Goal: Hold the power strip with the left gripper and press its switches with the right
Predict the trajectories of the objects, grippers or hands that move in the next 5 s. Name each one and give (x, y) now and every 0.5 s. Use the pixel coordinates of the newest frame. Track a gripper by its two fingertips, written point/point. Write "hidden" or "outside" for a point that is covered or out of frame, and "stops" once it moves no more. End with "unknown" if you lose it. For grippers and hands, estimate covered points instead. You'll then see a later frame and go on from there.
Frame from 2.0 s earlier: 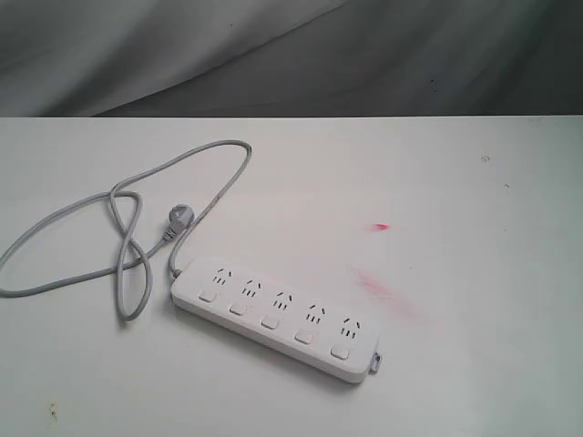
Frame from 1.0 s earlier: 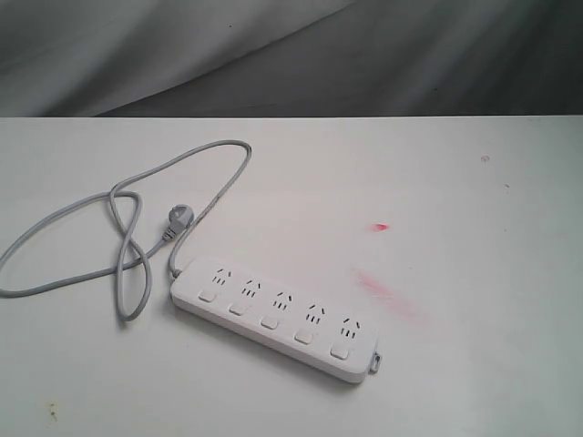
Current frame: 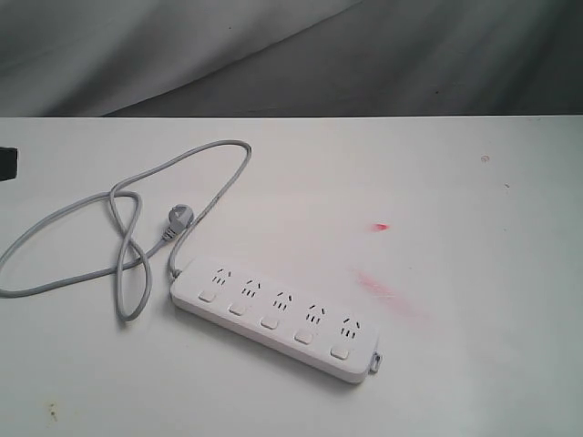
white power strip: (275, 318) (275, 318) (275, 318) (275, 318) (275, 318) (275, 318) (275, 318) (275, 318) (275, 318) (290, 311) (302, 296)
left gripper: (16, 164)/(0, 127) (25, 182)/(16, 136) (97, 226)/(60, 178) (168, 239)/(149, 186) (167, 274)/(183, 229) (177, 291)/(206, 221) (176, 309)/(207, 243) (179, 305)/(211, 245) (182, 314)/(211, 259) (206, 309)/(218, 257) (220, 303)/(221, 252)

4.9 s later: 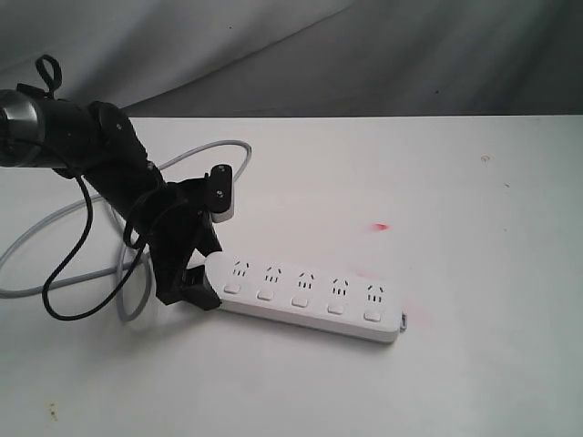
right gripper: outside outside outside outside outside outside outside (409, 151)/(407, 143) (310, 234)/(311, 229) (262, 244)/(264, 240) (257, 256)/(259, 252)

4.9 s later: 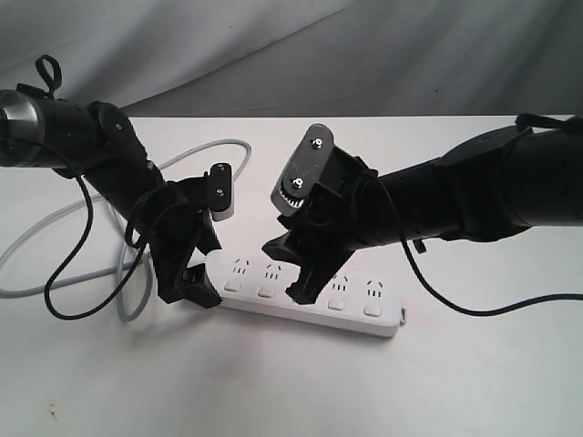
right gripper: (262, 249)/(264, 246) (235, 282)/(237, 279) (217, 270)/(219, 267) (218, 269)/(220, 265) (220, 272)/(222, 268) (222, 280)/(223, 277) (221, 283)/(223, 280) (223, 284)/(224, 280) (227, 279)/(229, 276) (232, 272)/(234, 268) (244, 280)/(246, 276)

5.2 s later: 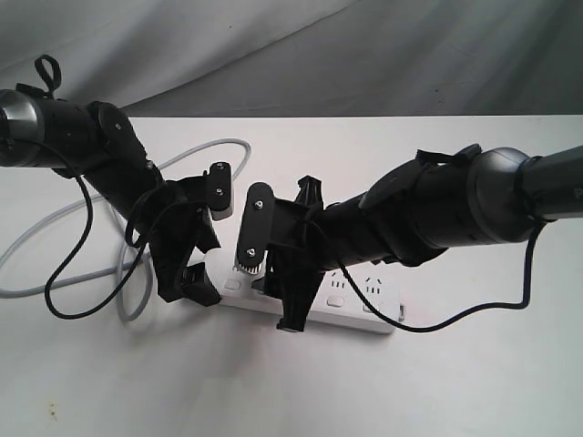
right gripper: (251, 287)/(253, 283) (257, 286)/(259, 282) (258, 286)/(259, 282) (256, 286)/(258, 282) (254, 286)/(256, 282) (253, 278)/(255, 274) (279, 280)/(281, 276) (283, 285)/(285, 281) (288, 290)/(290, 286) (294, 291)/(296, 288) (302, 286)/(304, 283)

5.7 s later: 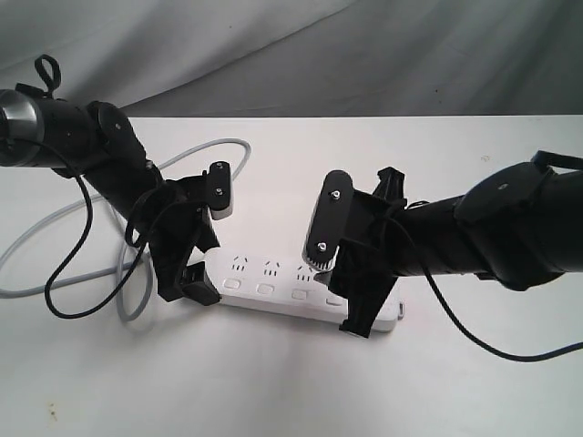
right gripper: (313, 280)/(315, 276) (321, 288)/(322, 284) (323, 296)/(325, 293) (322, 297)/(324, 293) (321, 294)/(323, 290) (321, 287)/(323, 283) (345, 283)/(346, 279) (363, 298)/(364, 294) (365, 297)/(366, 294) (365, 288)/(367, 285) (364, 295)/(366, 291)

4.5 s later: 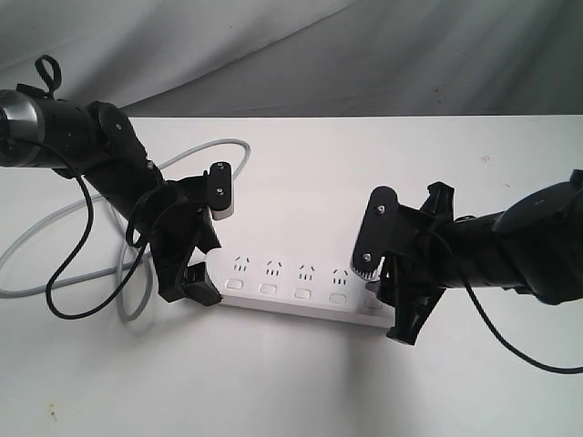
right gripper: (365, 288)/(367, 284) (364, 295)/(366, 291) (366, 294)/(368, 290) (366, 297)/(368, 294) (360, 300)/(362, 296) (361, 301)/(363, 297) (370, 280)/(372, 276) (396, 231)/(400, 225) (431, 207)/(439, 196) (464, 195)/(471, 184) (539, 140)/(550, 127)

